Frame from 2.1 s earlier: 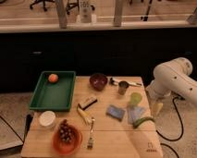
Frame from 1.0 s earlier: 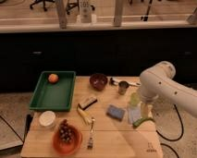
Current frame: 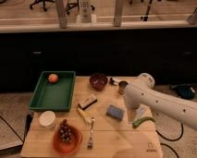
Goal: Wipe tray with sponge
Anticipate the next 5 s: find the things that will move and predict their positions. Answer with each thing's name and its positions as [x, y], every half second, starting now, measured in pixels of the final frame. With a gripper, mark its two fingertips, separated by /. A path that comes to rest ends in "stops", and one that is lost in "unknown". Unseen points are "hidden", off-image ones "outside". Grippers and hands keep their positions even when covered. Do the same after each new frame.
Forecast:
blue sponge: [115, 113] [115, 113] [115, 113] [115, 113] [115, 112] [113, 111] [111, 109] [108, 108] [105, 105] [102, 100] [100, 96]
robot's right gripper: [130, 120]/[124, 99] [127, 120]/[120, 100] [125, 120]/[119, 100] [123, 121]/[117, 102] [121, 121]/[116, 102] [120, 120]/[114, 103] [116, 114]/[114, 107] [112, 109]/[112, 107] [109, 105]/[108, 103] [104, 100]/[103, 98] [103, 96]/[102, 94]

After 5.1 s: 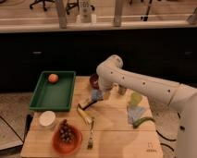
blue sponge: [99, 95] [99, 91] [98, 88] [96, 87] [94, 86] [91, 85] [87, 84] [81, 83] [77, 83] [75, 82] [73, 82]
robot's right gripper: [103, 95]/[102, 93] [102, 90]/[101, 88] [101, 87]/[100, 85] [99, 86]/[98, 84] [96, 85]/[95, 83] [94, 83]/[93, 82] [90, 82]/[89, 81] [85, 81]/[84, 80] [80, 81]/[79, 79] [78, 80]/[77, 79] [76, 79]/[75, 78]

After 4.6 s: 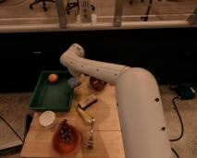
robot's right gripper: [78, 80]/[77, 79] [76, 79]/[75, 78] [75, 80]/[74, 78] [75, 80]/[74, 79] [75, 80]/[73, 79] [75, 81]/[73, 80] [75, 81]/[73, 80] [75, 81]/[74, 80] [76, 81]/[74, 80] [75, 81]/[74, 80] [74, 81]/[72, 80]

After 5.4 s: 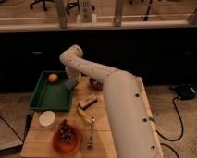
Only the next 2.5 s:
blue sponge: [72, 84] [71, 84] [70, 85] [69, 85] [66, 85] [62, 87]
robot's right gripper: [74, 81]/[73, 80] [73, 81]/[72, 80] [73, 82]/[71, 81] [73, 81]/[72, 81] [68, 81]/[66, 81] [64, 84]/[62, 83]

